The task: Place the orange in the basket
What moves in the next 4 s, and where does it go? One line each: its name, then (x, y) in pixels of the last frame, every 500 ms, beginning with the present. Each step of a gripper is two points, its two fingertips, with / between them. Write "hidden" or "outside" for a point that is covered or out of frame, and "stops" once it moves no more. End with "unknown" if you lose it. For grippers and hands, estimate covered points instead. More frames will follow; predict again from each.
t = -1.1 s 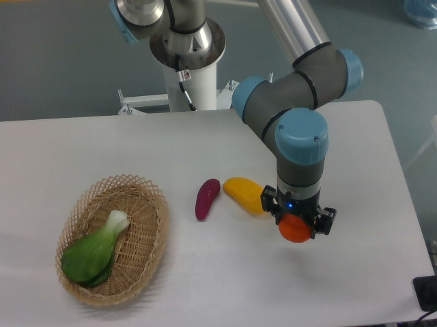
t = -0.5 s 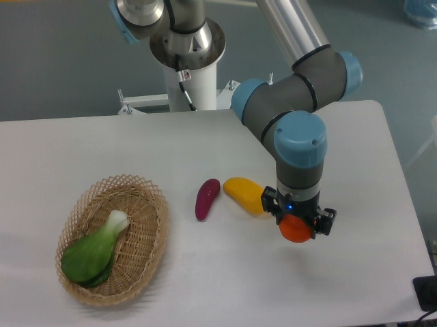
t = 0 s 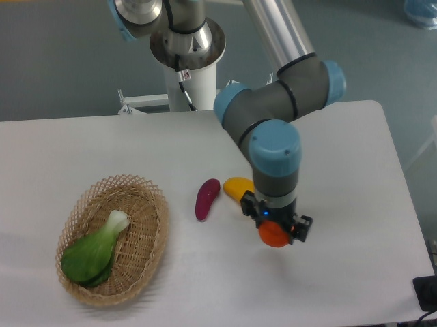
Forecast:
orange: (274, 232) (218, 240) (147, 257) (107, 264) (116, 262) (124, 260) stops
gripper: (293, 238)/(266, 226) (241, 247)/(216, 232) (162, 264)/(140, 248) (117, 276)/(95, 256) (98, 278)/(69, 253) (129, 272)/(96, 250) (232, 266)/(193, 252) (309, 248)/(268, 234) (342, 229)/(303, 213)

